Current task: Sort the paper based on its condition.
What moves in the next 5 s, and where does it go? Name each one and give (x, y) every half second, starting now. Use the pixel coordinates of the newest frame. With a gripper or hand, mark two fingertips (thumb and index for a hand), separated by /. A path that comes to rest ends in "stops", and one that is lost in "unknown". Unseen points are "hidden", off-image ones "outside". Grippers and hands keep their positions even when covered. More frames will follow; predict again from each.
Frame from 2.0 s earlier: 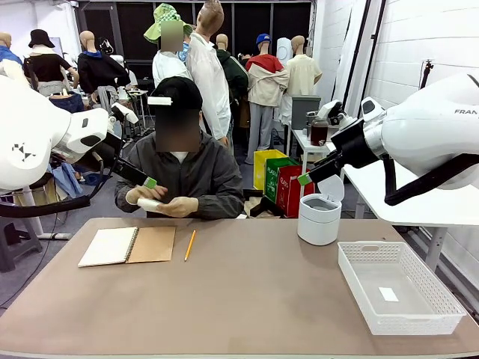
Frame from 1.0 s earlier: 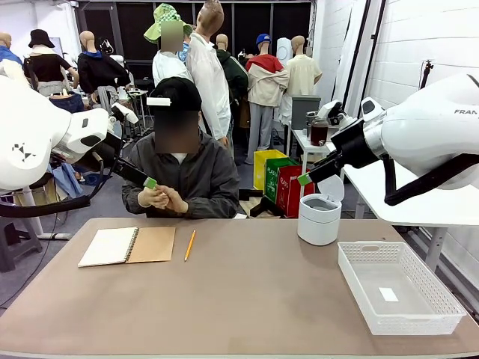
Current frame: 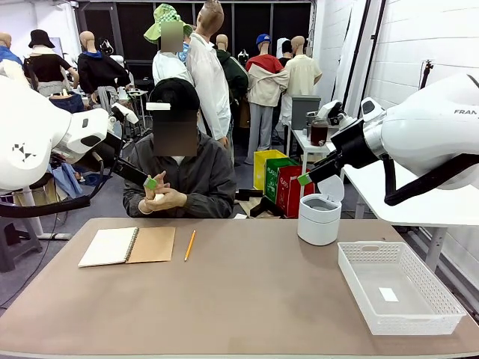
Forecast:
crumpled white paper: (155, 198) (152, 202) (203, 224) (250, 260) (263, 264) stops
orange pencil: (190, 245) (190, 245) (190, 245) (190, 245) (190, 245) (185, 237) (168, 221) (137, 203) (118, 217) (99, 231) (96, 235)
hand on the left: (158, 183)/(165, 172) (150, 194)/(151, 201) (131, 197)/(136, 204) (139, 207)/(140, 214) (143, 207)/(142, 214) (144, 206)/(146, 214) (142, 205)/(146, 211) (138, 203)/(138, 207) (127, 222)/(126, 227) (117, 241)/(115, 246) (115, 247)/(112, 252)
hand on the right: (156, 191)/(146, 200) (157, 185)/(148, 199) (195, 218)/(189, 221) (193, 243)/(208, 248) (186, 238)/(197, 243) (184, 230)/(188, 236) (172, 217)/(172, 225) (150, 206)/(149, 215) (143, 216)/(137, 229) (136, 227)/(126, 242) (135, 235)/(120, 252)
robot's right gripper: (315, 168)/(300, 181) (315, 168)/(300, 181) (315, 168)/(300, 181) (315, 168)/(300, 181) (315, 169)/(299, 181) (303, 182)/(289, 197) (300, 204)/(287, 221) (300, 207)/(287, 224) (297, 204)/(283, 222) (281, 225)/(269, 242) (272, 240)/(267, 259)

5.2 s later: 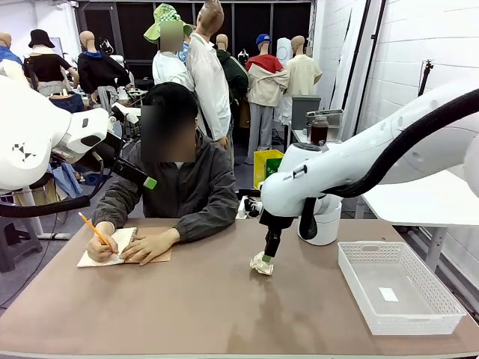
crumpled white paper: (261, 264) (261, 264) (261, 264) (261, 264) (261, 264) (261, 264) (261, 264) (261, 264) (260, 264) (258, 261) (267, 237)
robot's right gripper: (268, 241)/(264, 261) (266, 240)/(262, 259) (266, 242)/(264, 261) (264, 246)/(262, 264) (262, 249)/(262, 266) (259, 254)/(260, 271) (261, 258)/(264, 275) (260, 259)/(262, 276) (259, 265)/(260, 275) (258, 266)/(257, 269) (269, 236)/(268, 237)

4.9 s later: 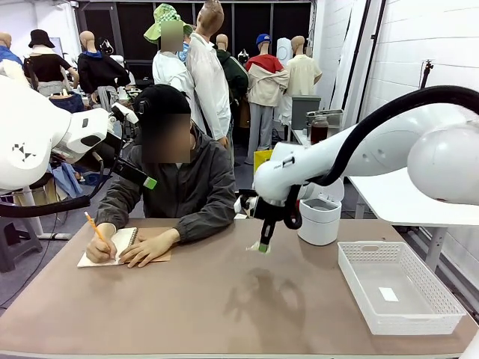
crumpled white paper: (260, 247) (298, 198) (302, 197) (307, 196) (312, 195) (315, 196) (317, 197) (318, 198) (318, 201) stops
orange pencil: (100, 236) (99, 235) (99, 235) (99, 234) (94, 236) (92, 236) (91, 236) (91, 236) (89, 236) (90, 235) (86, 234)
hand on the left: (115, 253)/(109, 255) (113, 253)/(108, 254) (113, 253)/(107, 254) (112, 253)/(106, 254) (109, 253)/(104, 255) (107, 254)/(102, 255) (106, 254)/(101, 255) (106, 254)/(100, 254) (104, 254)/(99, 254) (104, 253)/(99, 254) (97, 248)/(94, 253)
robot's right gripper: (263, 248)/(263, 249) (299, 203)/(298, 204) (308, 198)/(307, 199) (309, 198)/(309, 199) (315, 198)/(314, 199) (318, 194)/(317, 195) (318, 198)/(317, 199) (321, 198)/(320, 199) (324, 193)/(316, 203) (325, 185)/(311, 202) (326, 187)/(312, 204)

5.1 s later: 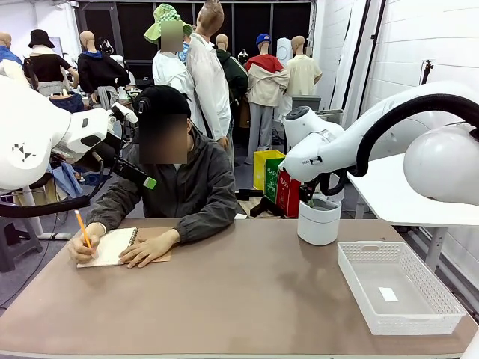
robot's right gripper: (326, 188)/(311, 205) (326, 191)/(311, 207) (325, 194)/(314, 206) (325, 195)/(315, 205) (322, 197)/(318, 201) (321, 198)/(320, 199) (324, 195)/(317, 202) (327, 190)/(312, 204) (325, 191)/(309, 206) (319, 198)/(303, 211) (319, 203)/(303, 217)

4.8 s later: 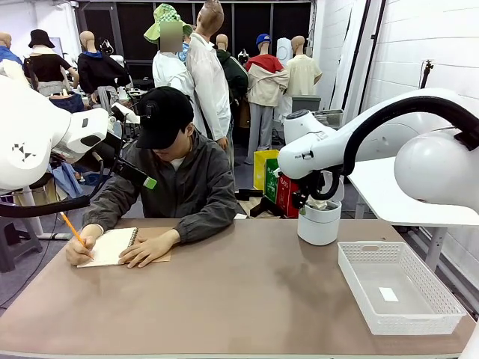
robot's right gripper: (319, 201)/(303, 214) (318, 207)/(303, 221) (315, 208)/(301, 222) (311, 201)/(296, 214) (320, 192)/(304, 206) (319, 188)/(303, 202) (317, 187)/(302, 201) (317, 187)/(302, 201) (317, 187)/(302, 201) (317, 187)/(302, 201) (302, 172)/(286, 185)

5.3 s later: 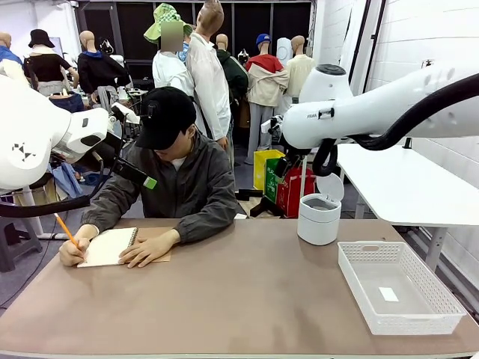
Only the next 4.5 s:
orange pencil: (70, 238) (70, 238) (71, 238) (71, 238) (71, 237) (94, 236) (138, 243) (182, 250) (194, 251) (194, 251)
hand on the left: (84, 249)/(82, 256) (83, 250)/(80, 256) (82, 250)/(79, 256) (82, 250)/(79, 257) (82, 250)/(79, 256) (87, 248)/(82, 253) (101, 250)/(97, 257) (115, 252)/(112, 260) (121, 249)/(118, 260) (121, 249)/(118, 260)
hand on the right: (138, 238)/(119, 257) (138, 238)/(119, 257) (138, 238)/(119, 257) (138, 238)/(119, 257) (138, 238)/(119, 257) (145, 240)/(130, 256) (164, 244)/(159, 253) (183, 248)/(187, 250) (188, 246)/(196, 248) (182, 236)/(197, 241)

